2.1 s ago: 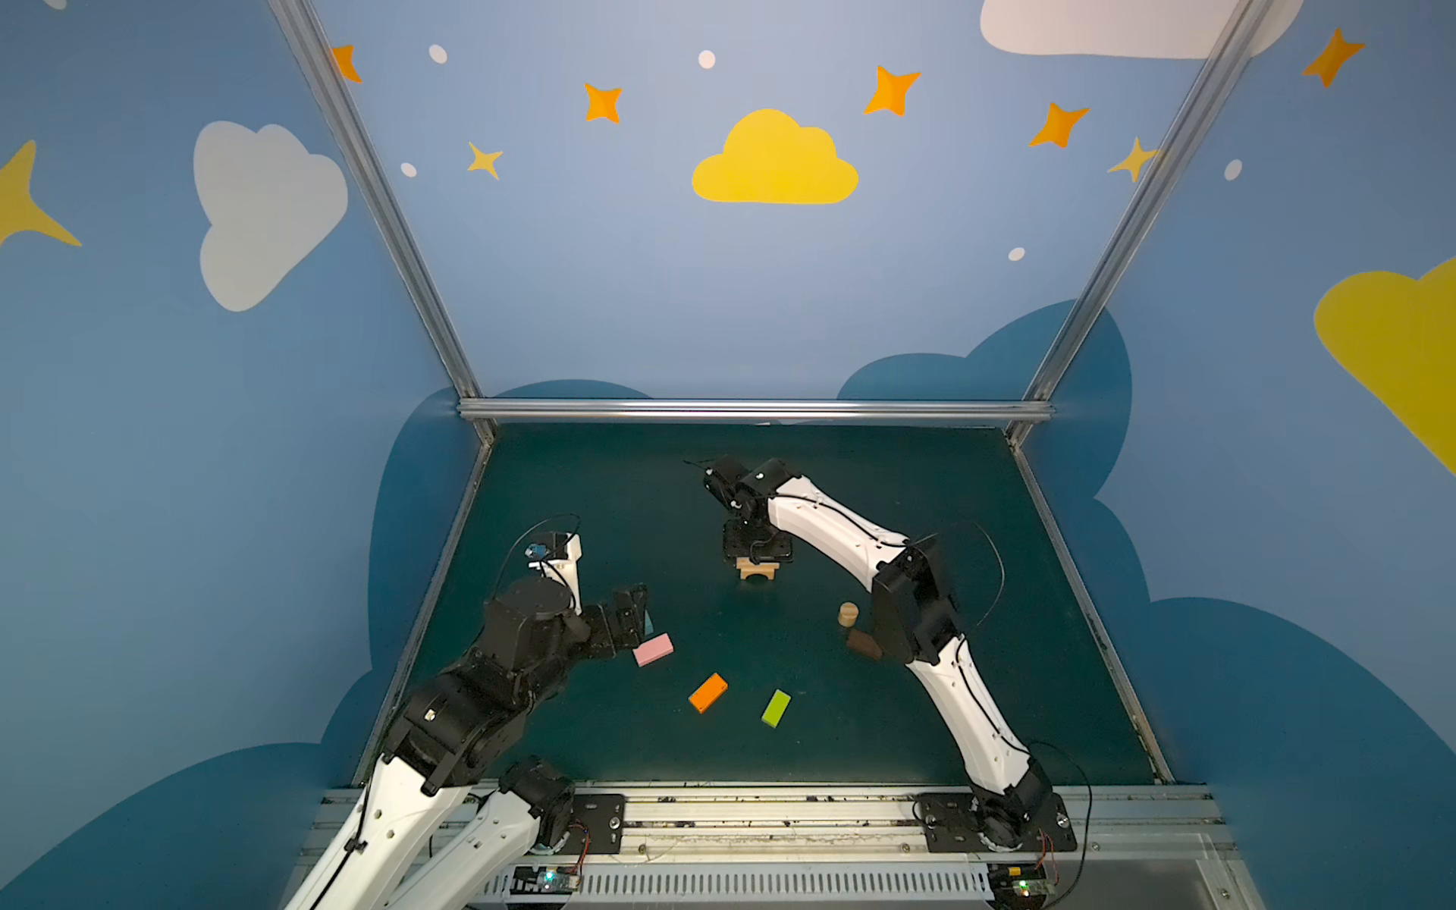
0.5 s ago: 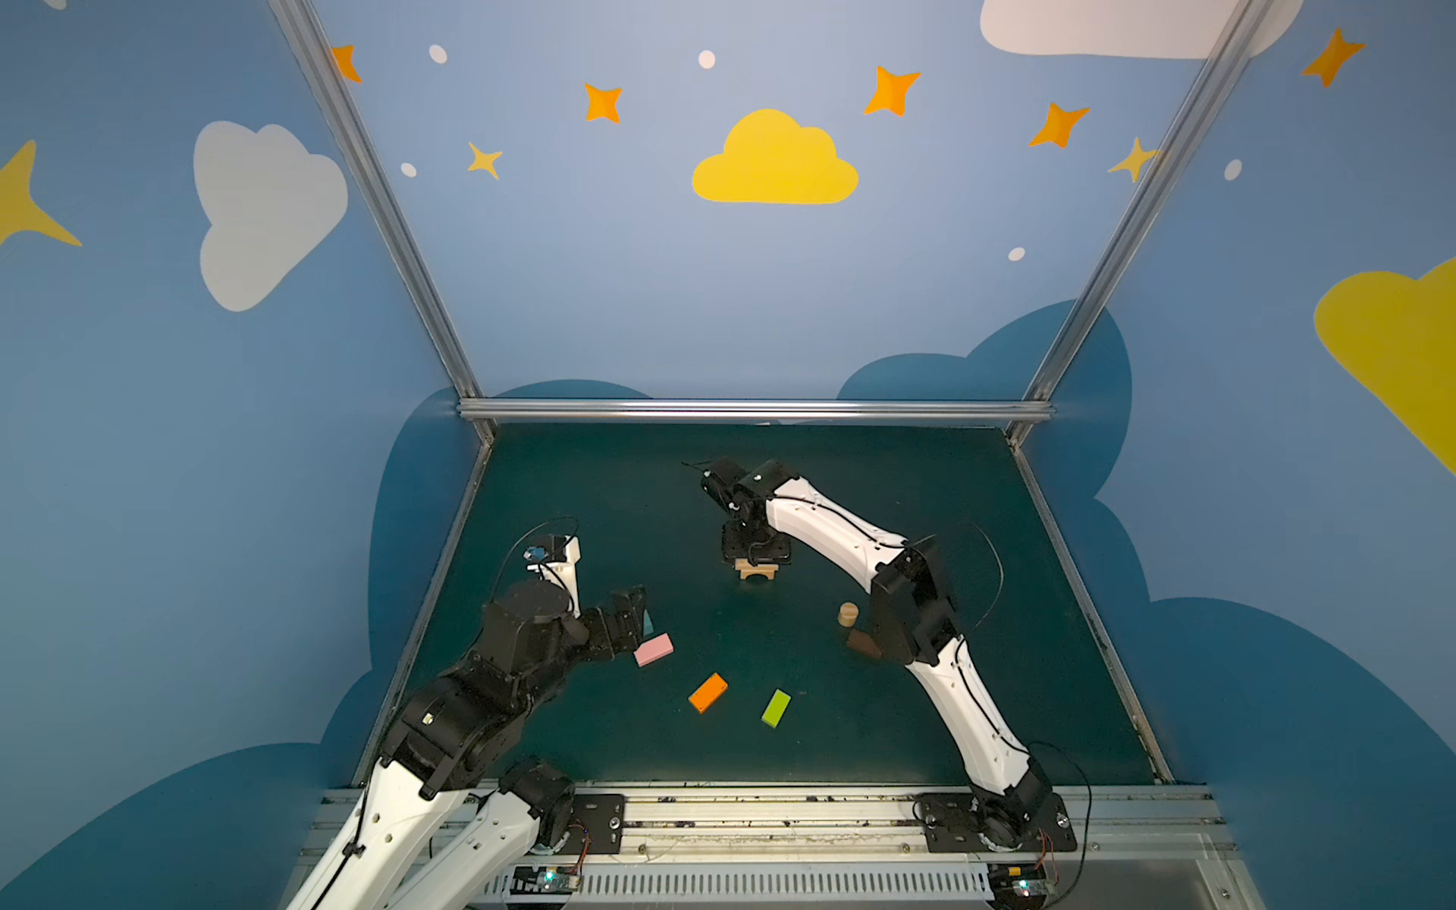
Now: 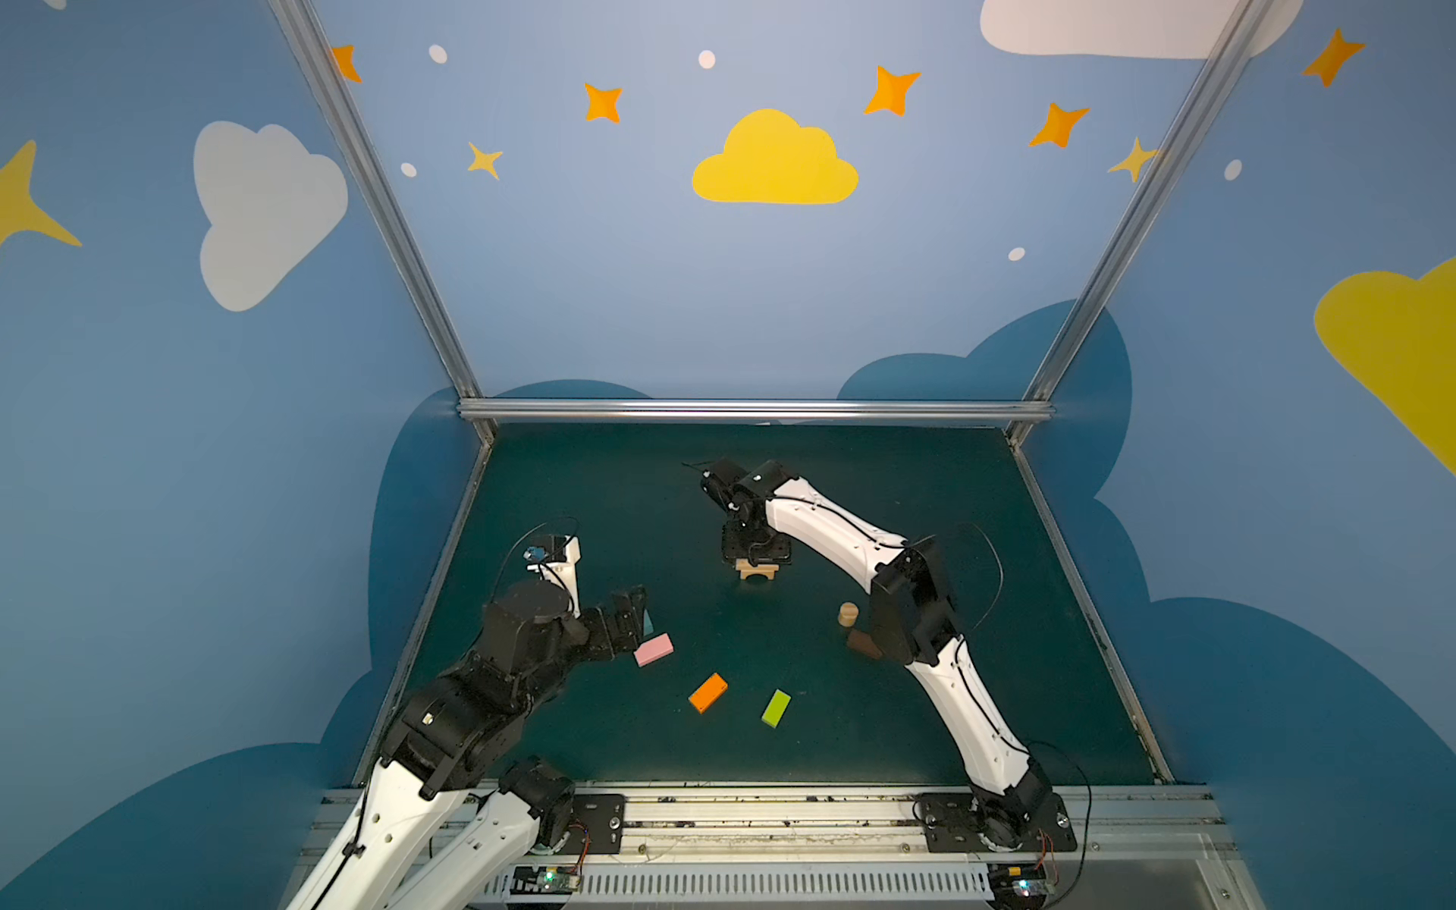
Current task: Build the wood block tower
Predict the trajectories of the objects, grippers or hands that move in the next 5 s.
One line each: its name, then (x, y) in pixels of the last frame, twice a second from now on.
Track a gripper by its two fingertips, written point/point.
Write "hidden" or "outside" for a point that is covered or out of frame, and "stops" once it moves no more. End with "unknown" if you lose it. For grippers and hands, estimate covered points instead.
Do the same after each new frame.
robot's left gripper: (581, 597)/(644, 592) (581, 597)/(644, 593) (581, 598)/(643, 593) (581, 598)/(643, 594) (581, 598)/(643, 594) (582, 599)/(645, 594) (590, 603)/(653, 597) (604, 613)/(663, 607) (631, 640)/(684, 626) (641, 676)/(692, 653) (664, 691)/(713, 663)
robot's right gripper: (736, 561)/(773, 562) (734, 562)/(776, 562) (733, 562)/(778, 562) (733, 561)/(778, 562) (732, 553)/(777, 554) (731, 525)/(779, 526) (757, 521)/(807, 523) (803, 530)/(851, 538) (824, 548)/(870, 557) (842, 551)/(887, 561) (859, 554)/(904, 566)

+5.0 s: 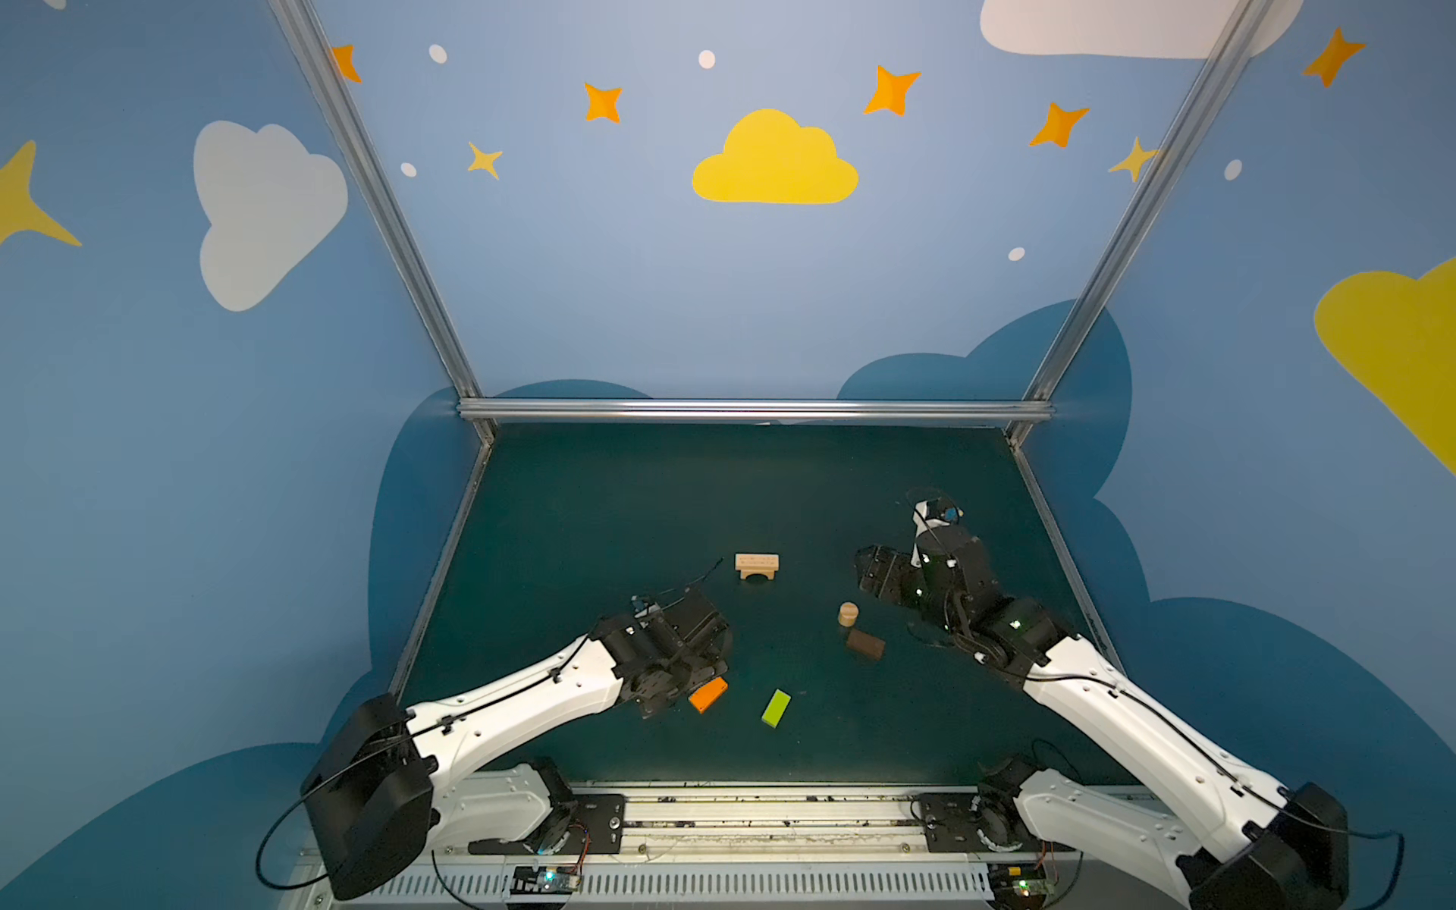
robot's left gripper: (664, 691)/(713, 663) (679, 701)/(729, 675) (683, 697)/(736, 675) (681, 708)/(735, 684) (683, 707)/(733, 685) (685, 701)/(733, 682) (697, 690)/(744, 671) (706, 679)/(753, 662) (684, 683)/(734, 664) (631, 674)/(681, 648) (621, 669)/(669, 646)

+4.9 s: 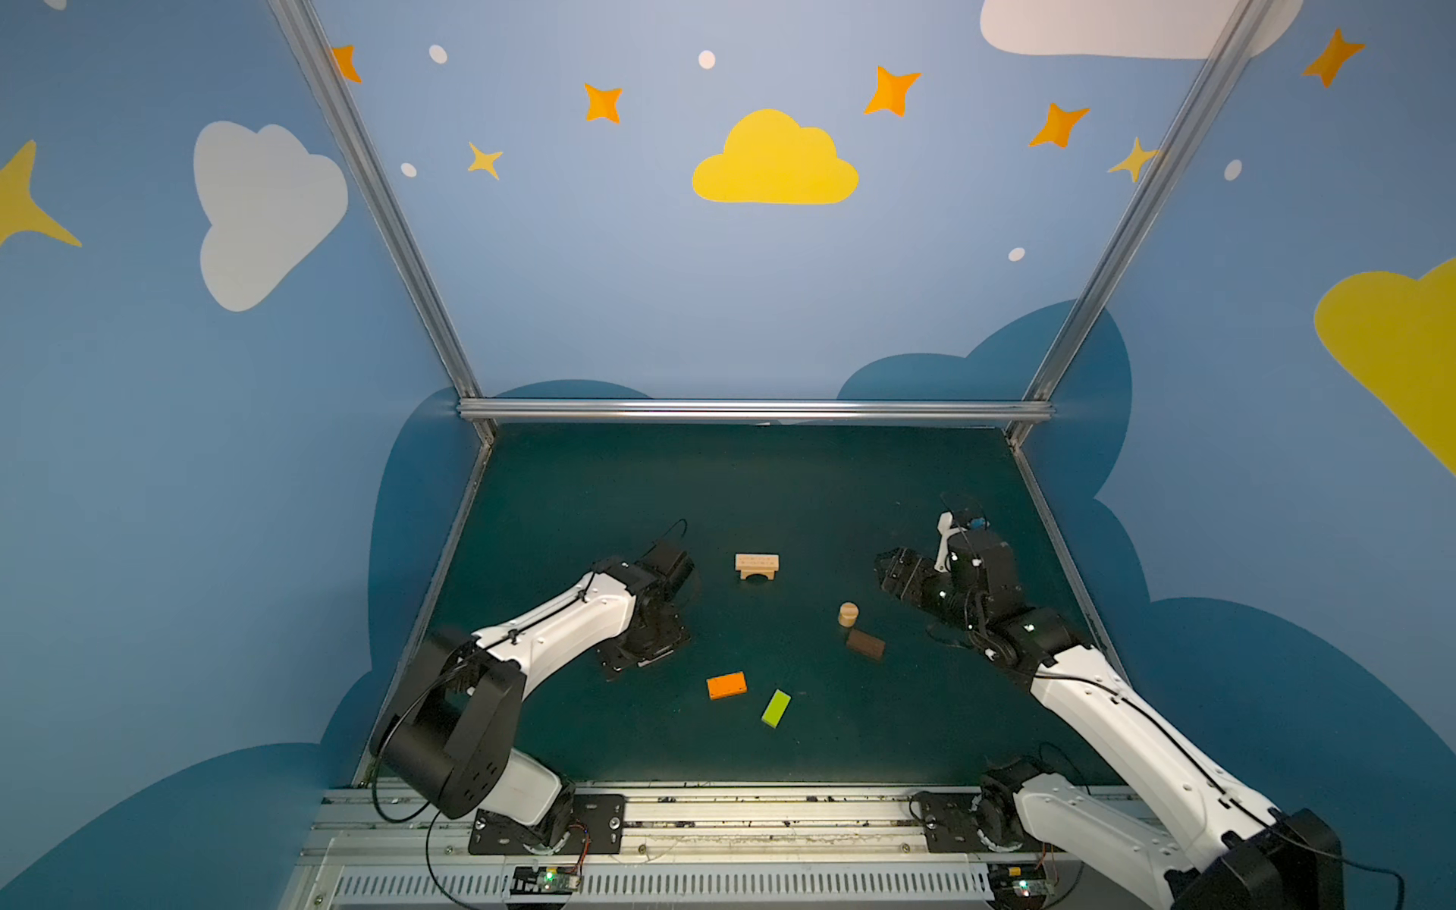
pink block: (653, 651) (653, 651) (653, 651) (654, 651) (666, 620) (705, 562) (749, 546) (753, 553) stops
robot's left gripper: (620, 669)/(669, 645) (630, 663)/(677, 643) (635, 660)/(673, 644) (638, 659)/(671, 645) (646, 638)/(677, 627) (689, 557)/(721, 550) (737, 541)/(768, 542) (737, 548)/(768, 551) stops

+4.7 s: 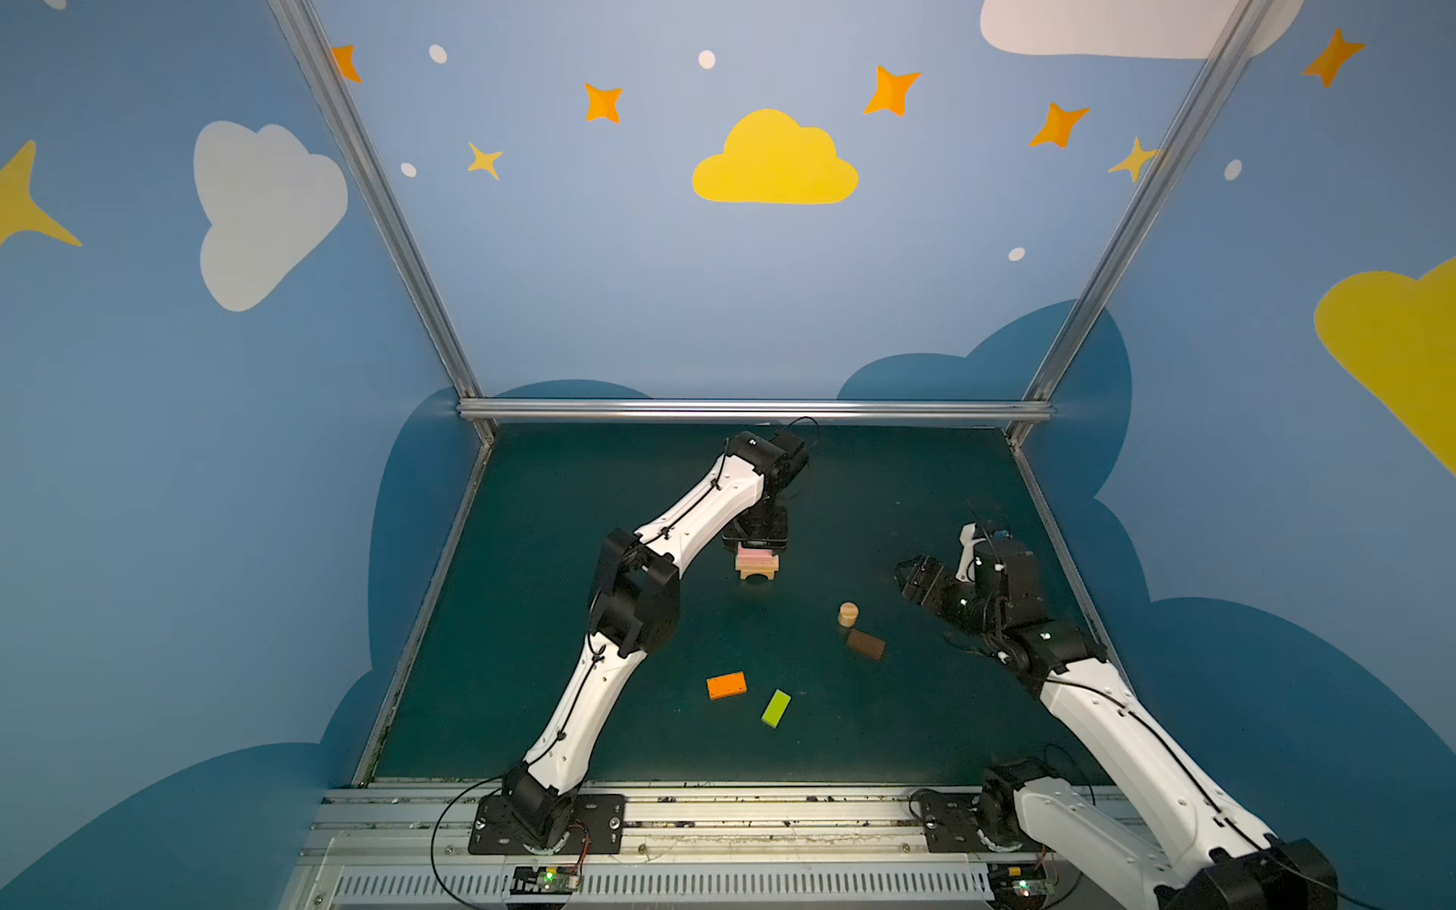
robot's left gripper: (738, 550)/(768, 551) (740, 554)/(769, 555) (740, 554)/(770, 555) (740, 552)/(773, 553) (738, 553)/(775, 554) (740, 528)/(780, 527) (701, 539)/(745, 536) (637, 579)/(681, 573) (613, 591)/(659, 583) (605, 585)/(653, 578) (589, 587)/(639, 578)
robot's right gripper: (898, 567)/(936, 589) (899, 569)/(937, 590) (899, 569)/(937, 591) (899, 569)/(937, 591) (898, 569)/(936, 591) (901, 556)/(938, 577) (864, 565)/(899, 576) (780, 630)/(823, 622) (771, 628)/(819, 622) (777, 604)/(822, 605) (762, 636)/(806, 635)

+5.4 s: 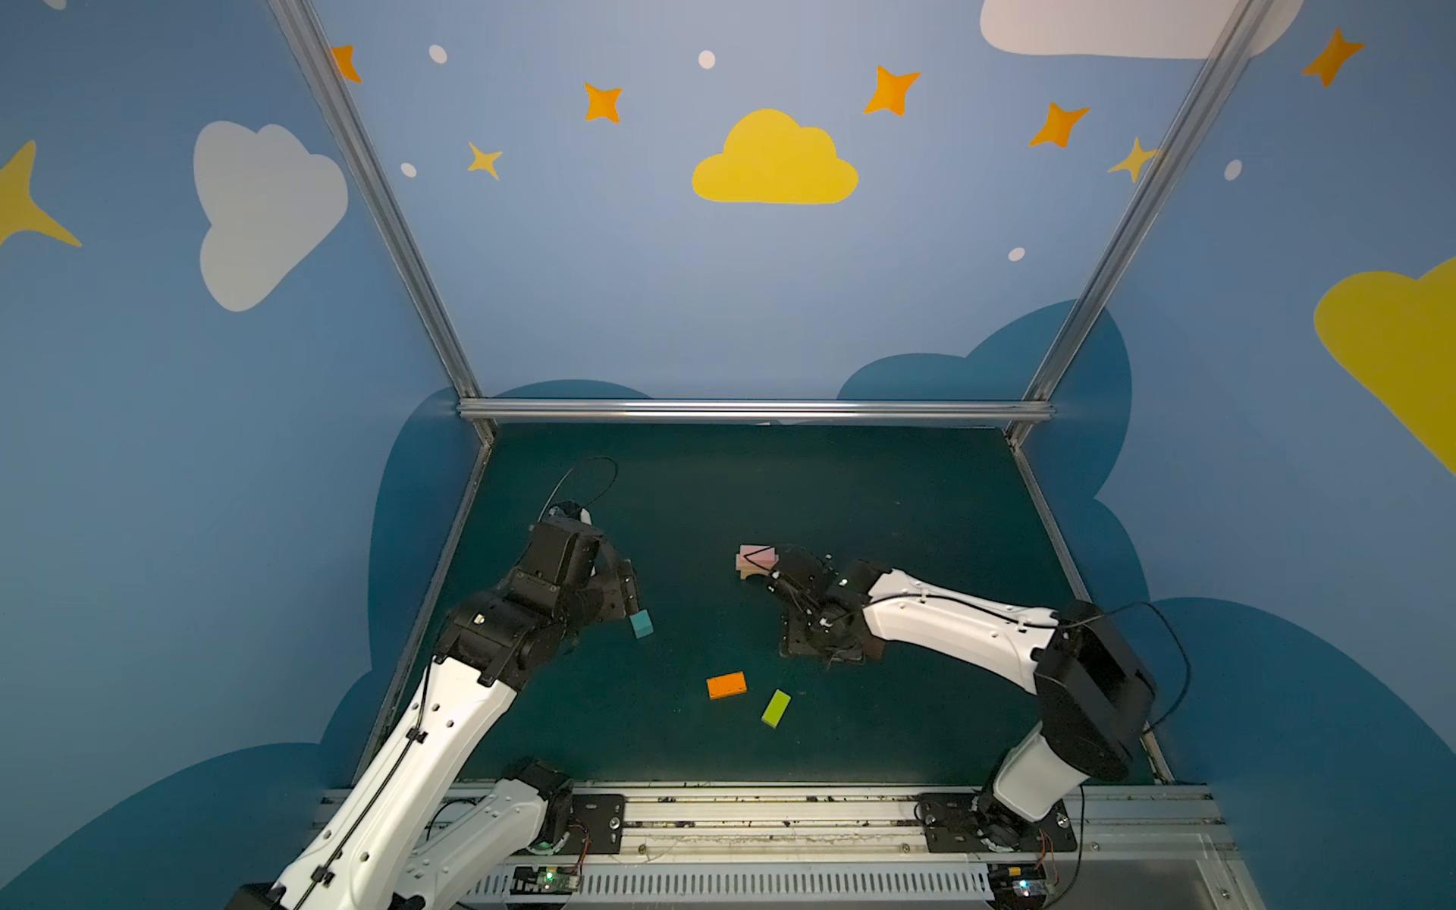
dark brown block: (865, 644) (865, 644) (865, 644) (865, 644) (865, 644) (865, 644) (866, 645) (870, 647) (867, 635) (851, 603) (801, 571)
robot's right gripper: (791, 646)/(835, 651) (832, 615)/(878, 634) (838, 627)/(882, 647) (843, 630)/(885, 650) (846, 632)/(884, 650) (850, 637)/(885, 653) (852, 638)/(882, 652) (858, 647)/(889, 658) (851, 637)/(884, 643) (830, 604)/(863, 606) (784, 572)/(816, 571)

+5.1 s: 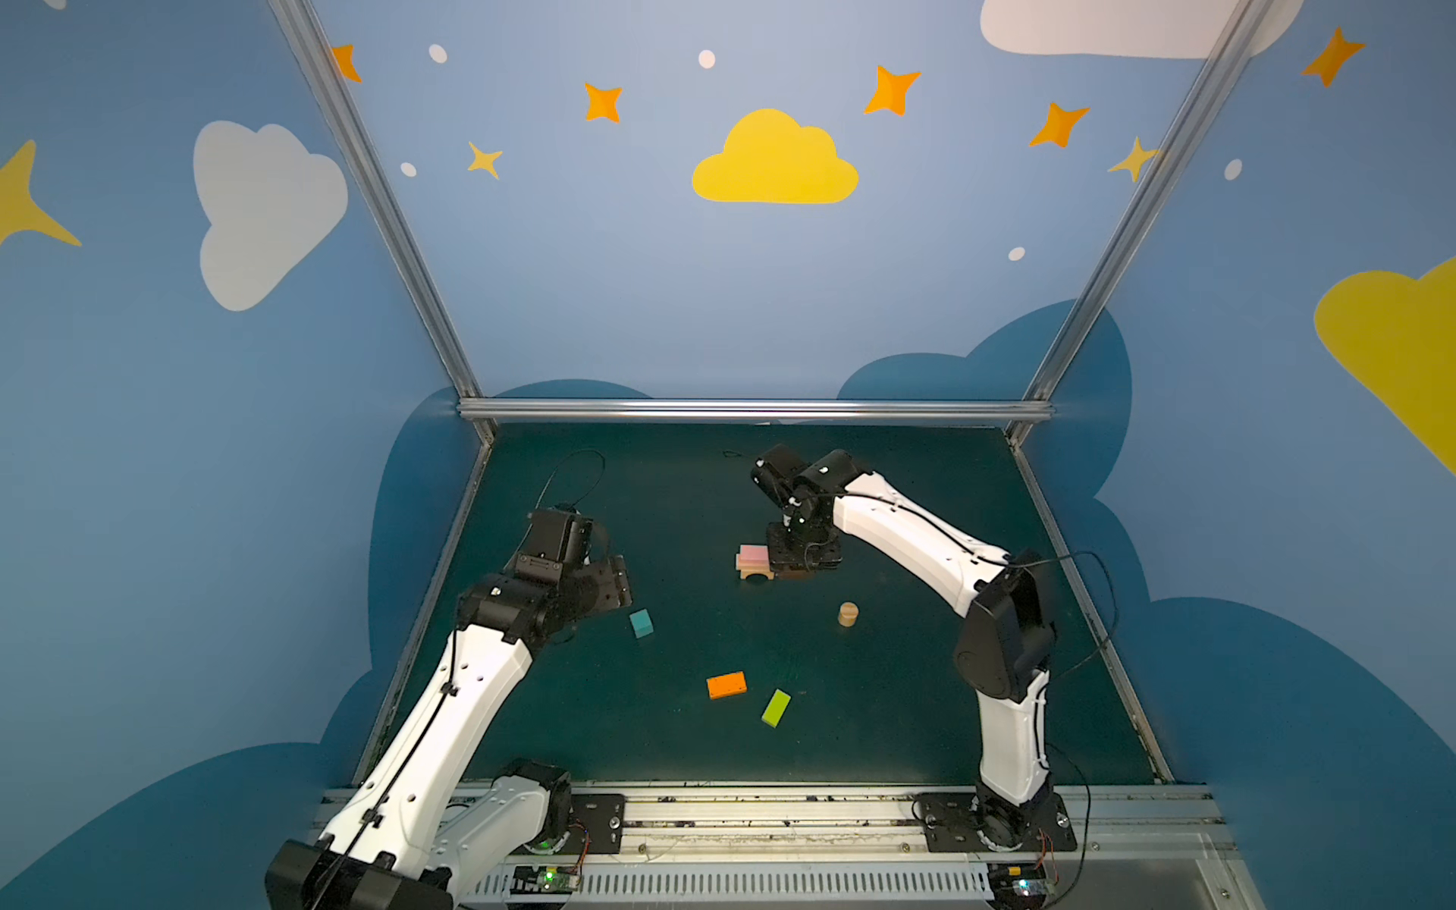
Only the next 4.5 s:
dark brown block: (794, 566) (769, 553) (761, 550) stops
robot's right gripper: (777, 570)/(809, 569) (751, 551)/(782, 551) (740, 552)/(769, 553) stops

